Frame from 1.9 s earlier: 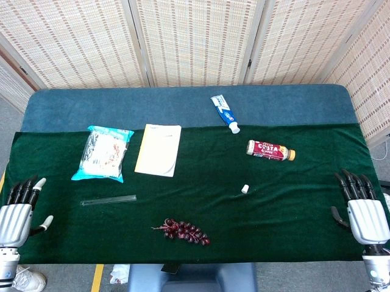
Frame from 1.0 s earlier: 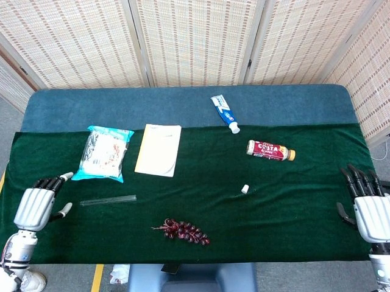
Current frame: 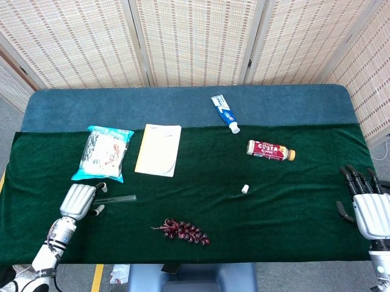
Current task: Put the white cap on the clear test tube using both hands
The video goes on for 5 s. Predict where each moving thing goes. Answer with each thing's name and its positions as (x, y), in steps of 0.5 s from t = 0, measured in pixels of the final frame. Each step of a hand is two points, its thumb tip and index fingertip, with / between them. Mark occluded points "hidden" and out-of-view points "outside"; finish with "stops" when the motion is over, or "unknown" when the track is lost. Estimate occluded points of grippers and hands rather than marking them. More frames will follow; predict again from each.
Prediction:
small white cap: (245, 189) (245, 189) (245, 189) (245, 189) (245, 189) (245, 189) (245, 189) (245, 189) (246, 187) (249, 184) (250, 183)
left robot hand: (104, 206)/(106, 191) (109, 206)/(110, 194) (111, 205)/(112, 197) (111, 204)/(112, 198) (111, 203)/(113, 196) (110, 202)/(112, 195) (107, 204)/(108, 197) stops
right robot hand: (338, 201)/(341, 168) (339, 202)/(342, 168) (339, 203)/(342, 169) (339, 203)/(342, 169) (338, 203)/(341, 170) (321, 201)/(319, 169) (287, 209)/(275, 184) (266, 212)/(250, 192) (261, 209)/(245, 189) (263, 204)/(248, 184) (268, 195)/(255, 175)

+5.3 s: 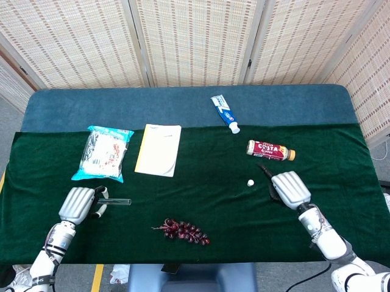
clear test tube: (102, 201) (101, 202) (100, 202) (100, 202) (100, 203) (99, 203) (102, 200) (117, 194) (137, 194) (148, 198) (154, 198)
small white cap: (250, 183) (250, 183) (250, 183) (250, 183) (250, 183) (250, 183) (245, 181) (225, 179) (196, 184) (183, 190) (177, 192)
left robot hand: (106, 205)/(107, 198) (104, 206)/(106, 199) (104, 206)/(105, 199) (103, 206)/(104, 199) (103, 206)/(104, 199) (102, 206)/(103, 200) (106, 203)/(107, 196) (122, 197)/(124, 189) (144, 196)/(146, 188) (155, 201)/(157, 192) (159, 203)/(162, 194)
right robot hand: (271, 185)/(259, 164) (259, 200)/(260, 166) (264, 194)/(257, 171) (257, 188)/(249, 171) (254, 186)/(248, 174) (252, 185)/(248, 177) (248, 183)/(243, 173) (228, 182)/(221, 169) (200, 187)/(193, 175) (187, 192)/(179, 180) (181, 194)/(173, 183)

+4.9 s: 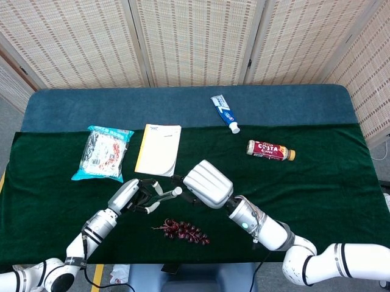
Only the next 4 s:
clear test tube: (154, 198) (154, 199) (153, 200) (153, 200) (150, 198) (145, 194) (147, 192) (152, 194) (154, 196)
small white cap: (177, 192) (176, 193) (173, 194) (174, 194) (173, 194) (169, 195) (170, 197) (174, 200) (177, 202)
left robot hand: (159, 203)/(161, 194) (160, 203)/(163, 194) (161, 203)/(164, 195) (161, 203)/(163, 194) (159, 201)/(161, 194) (152, 198)/(154, 191) (150, 196)/(152, 189) (153, 197)/(157, 188) (157, 199)/(164, 185)
right robot hand: (181, 194)/(173, 182) (180, 195)/(171, 183) (178, 196)/(169, 185) (178, 196)/(169, 185) (181, 194)/(166, 177) (196, 184)/(175, 158) (221, 175)/(204, 147) (234, 173)/(220, 144) (242, 170)/(230, 141)

